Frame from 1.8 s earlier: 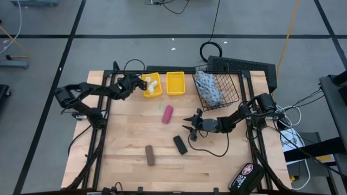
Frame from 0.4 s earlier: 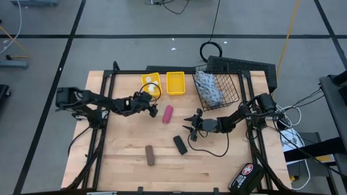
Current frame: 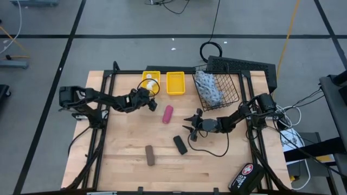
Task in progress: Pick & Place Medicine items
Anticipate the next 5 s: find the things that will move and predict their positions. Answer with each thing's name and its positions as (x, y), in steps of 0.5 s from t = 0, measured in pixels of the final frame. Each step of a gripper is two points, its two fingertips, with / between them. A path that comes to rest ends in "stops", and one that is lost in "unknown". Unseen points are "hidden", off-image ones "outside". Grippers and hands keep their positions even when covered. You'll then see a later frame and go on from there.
black bandage roll: (180, 145) (180, 145) (180, 145) (179, 139) (177, 133) (176, 127) (175, 125) (175, 124) (175, 119) (175, 114) (175, 114)
robot's left gripper: (148, 93)/(155, 98) (149, 90)/(156, 95) (151, 88)/(157, 94) (155, 96)/(160, 104) (155, 99)/(160, 107) (154, 98)/(159, 106) (154, 97)/(159, 105) (154, 97)/(159, 105) (158, 102)/(161, 112) (170, 108)/(171, 120) (173, 108)/(175, 116)
robot's right gripper: (182, 125)/(183, 120) (182, 128)/(183, 122) (179, 144)/(180, 134) (180, 146)/(183, 139) (181, 141)/(182, 138) (180, 131)/(180, 131) (177, 124)/(177, 117) (177, 126)/(175, 118) (177, 120)/(177, 119) (178, 115)/(178, 113) (178, 116)/(178, 114)

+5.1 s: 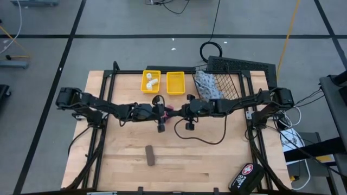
black bandage roll: (175, 113) (173, 108) (172, 110) (173, 111) (173, 111) (173, 112) (174, 112) (175, 103) (175, 85) stops
robot's left gripper: (173, 109)/(174, 115) (170, 108)/(170, 109) (168, 109)/(168, 110) (168, 110)/(168, 111) (167, 109)/(167, 113) (165, 105)/(166, 112) (173, 108)/(173, 118) (173, 106)/(173, 108) (178, 83)/(180, 84) (179, 80)/(180, 80) (182, 81)/(183, 81)
robot's right gripper: (178, 116)/(178, 113) (189, 113)/(190, 107) (183, 113)/(184, 105) (177, 115)/(177, 107) (177, 113)/(177, 112) (178, 112)/(178, 111) (178, 113)/(178, 111) (180, 110)/(181, 107) (191, 105)/(194, 98) stops

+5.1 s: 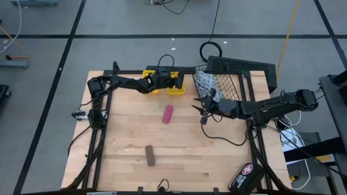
pink bandage roll: (168, 114) (168, 114) (168, 114) (168, 114) (168, 114) (168, 114) (168, 114) (168, 114) (170, 108) hidden (171, 106)
robot's left gripper: (181, 80)/(183, 80) (178, 79)/(183, 78) (178, 79)/(183, 78) (185, 80)/(189, 80) (188, 93)/(184, 96) (173, 106)/(169, 115) (160, 112)/(162, 120) (162, 113)/(165, 121) (164, 110)/(170, 115) stops
robot's right gripper: (192, 104)/(194, 99) (192, 104)/(194, 99) (192, 104)/(194, 99) (192, 104)/(194, 100) (192, 105)/(194, 100) (198, 109)/(199, 104) (203, 109)/(204, 104) stops

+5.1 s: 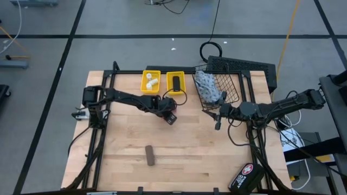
pink bandage roll: (171, 106) (178, 96) (175, 78) (173, 75) (172, 78) (172, 81) stops
robot's left gripper: (167, 113)/(170, 116) (178, 103)/(180, 105) (172, 80)/(174, 82) (173, 75)/(175, 76) (172, 80)/(175, 80) (171, 80)/(176, 81) (173, 81)/(180, 83) (177, 82)/(181, 87) (161, 114)/(162, 124) (151, 152)/(152, 163) (146, 150)/(148, 161)

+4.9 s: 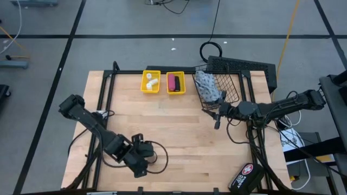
brown bandage roll: hidden hidden (158, 154) (164, 158) (165, 159) (164, 157) (155, 143) (143, 130) (136, 121) (136, 119) (139, 119)
robot's left gripper: (149, 151)/(150, 162) (142, 151)/(147, 158) (160, 136)/(165, 143) (167, 144)/(169, 151) (165, 158)/(167, 168) (165, 167)/(166, 175) (153, 145)/(157, 153) (143, 136)/(148, 143) (127, 122)/(133, 128) (123, 115)/(129, 121) (127, 117)/(131, 120)
robot's right gripper: (202, 108)/(203, 103) (202, 114)/(203, 109) (204, 121)/(204, 115) stops

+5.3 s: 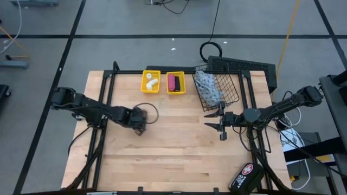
brown bandage roll: (140, 119) (166, 129) (171, 135) (171, 136) stops
robot's left gripper: (134, 120)/(137, 123) (167, 133)/(167, 137) (167, 138)/(167, 141) (168, 139)/(167, 143) (168, 138)/(168, 142) (168, 138)/(168, 142) (168, 139)/(167, 142) (167, 141)/(167, 144) (167, 141)/(167, 144) (166, 139)/(166, 143) (170, 134)/(169, 143)
robot's right gripper: (205, 123)/(204, 117) (198, 127)/(198, 121) (185, 130)/(185, 124) (178, 137)/(177, 127) (176, 139)/(175, 130) (176, 138)/(175, 130) (175, 136)/(175, 131) (174, 140)/(173, 131) (174, 139)/(173, 132) (174, 136)/(174, 134) (175, 136)/(174, 135)

